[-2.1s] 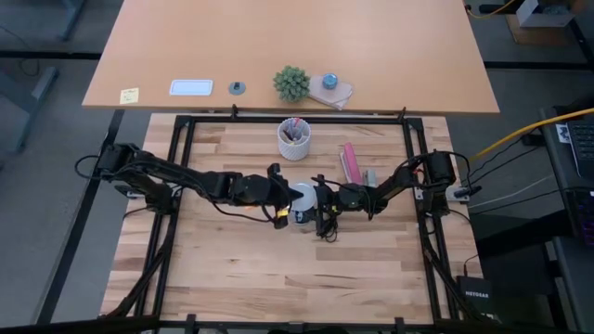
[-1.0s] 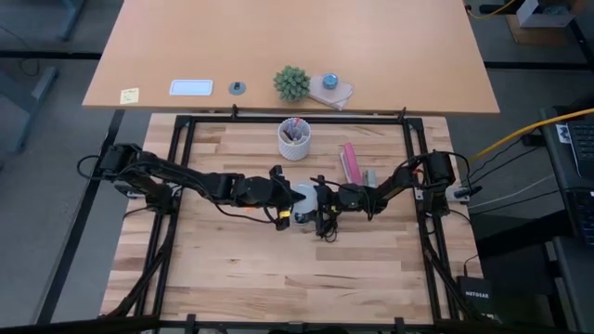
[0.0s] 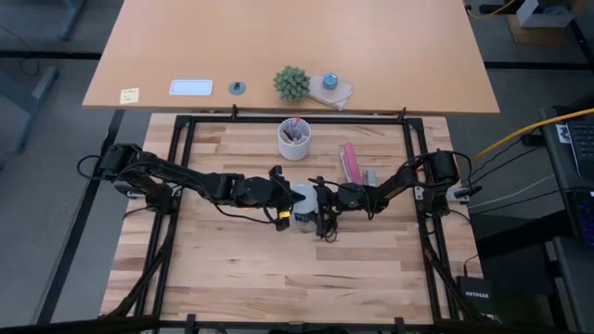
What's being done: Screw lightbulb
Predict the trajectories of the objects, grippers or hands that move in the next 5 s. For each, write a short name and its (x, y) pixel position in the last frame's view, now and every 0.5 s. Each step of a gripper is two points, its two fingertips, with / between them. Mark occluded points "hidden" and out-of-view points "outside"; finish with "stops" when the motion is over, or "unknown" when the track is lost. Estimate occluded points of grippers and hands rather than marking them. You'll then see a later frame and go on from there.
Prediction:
robot's right gripper: (295, 213)/(295, 199) (298, 215)/(298, 201) (312, 216)/(312, 202) (316, 215)/(316, 202) (322, 228)/(320, 221) (317, 215)/(317, 214) (317, 222)/(317, 221) (315, 194)/(316, 194) (312, 187)/(312, 187) (309, 192)/(309, 192) (309, 193)/(309, 192)

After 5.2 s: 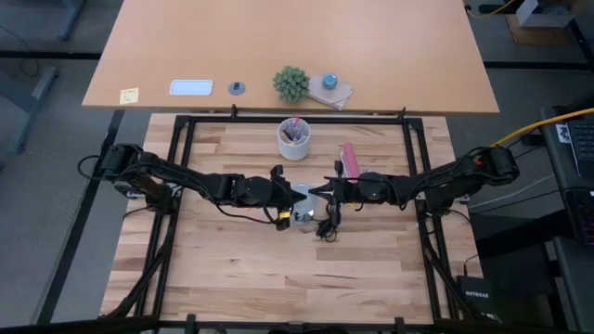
robot's left gripper: (305, 196)/(305, 196) (306, 195)/(306, 195) (306, 199)/(306, 199) (295, 217)/(295, 217) (291, 210)/(291, 210) (288, 203)/(288, 203) (287, 196)/(287, 196) (287, 186)/(287, 186) (290, 189)/(290, 189) (293, 213)/(293, 213) (298, 209)/(298, 209)

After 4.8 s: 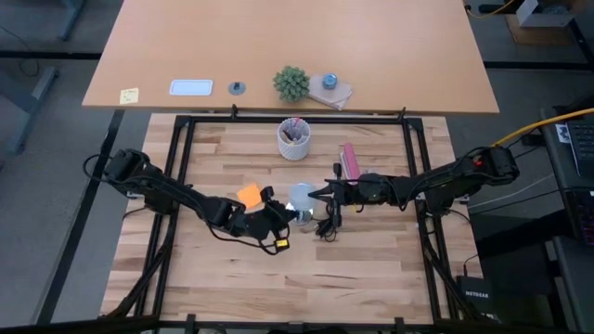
robot's left gripper: (299, 213)/(299, 213) (297, 207)/(297, 207) (292, 203)/(292, 203) (290, 200)/(290, 200) (288, 199)/(288, 199) (302, 196)/(302, 196) (301, 196)/(301, 196) (299, 198)/(299, 198) (296, 198)/(297, 198) stops

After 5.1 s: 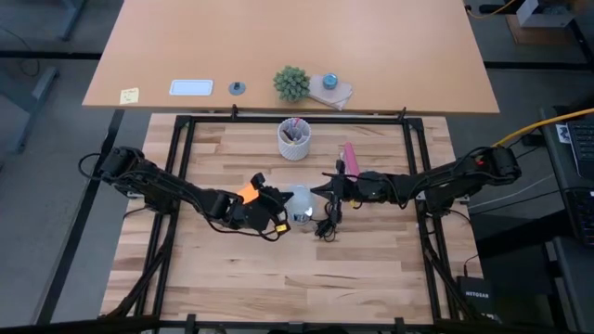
robot's left gripper: (292, 193)/(292, 193) (294, 189)/(294, 189) (295, 191)/(295, 191) (296, 192)/(296, 192) (296, 192)/(296, 192) (296, 192)/(296, 192) (299, 191)/(299, 191) (293, 205)/(293, 205) (290, 216)/(290, 216) (289, 210)/(289, 210) (284, 204)/(284, 204)
robot's right gripper: (310, 194)/(310, 193) (310, 200)/(310, 199) (311, 208)/(311, 207) (311, 195)/(311, 195) (303, 194)/(303, 194) stops

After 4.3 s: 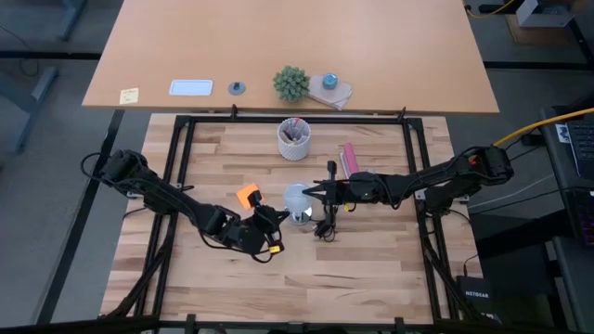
robot's left gripper: (289, 212)/(289, 212) (287, 206)/(287, 206) (283, 199)/(283, 199) (282, 193)/(282, 193) (284, 213)/(284, 213) (293, 213)/(293, 213) (288, 205)/(288, 205) (286, 191)/(286, 191) (282, 198)/(282, 198) (290, 218)/(290, 218) (299, 222)/(299, 222)

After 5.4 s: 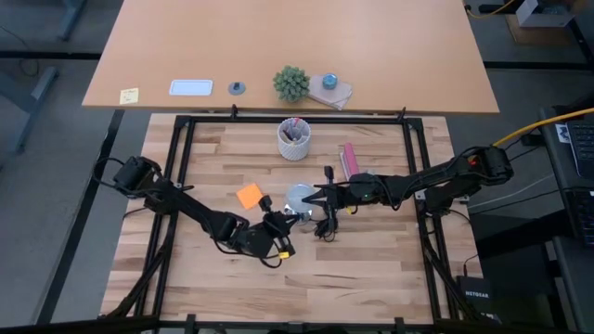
robot's left gripper: (300, 215)/(300, 215) (294, 207)/(294, 207) (286, 196)/(286, 196) (285, 204)/(285, 204) (296, 214)/(296, 214) (295, 205)/(295, 205) (289, 198)/(289, 198) (287, 198)/(287, 198) (287, 198)/(287, 199) (287, 200)/(287, 200) (286, 206)/(286, 206)
robot's right gripper: (302, 200)/(302, 200) (302, 200)/(302, 200) (302, 202)/(302, 202) (302, 201)/(302, 200) (302, 200)/(302, 200) (302, 200)/(302, 199) (302, 201)/(302, 200) (302, 198)/(302, 198) (301, 197)/(301, 196) (301, 194)/(301, 193) (313, 175)/(313, 175)

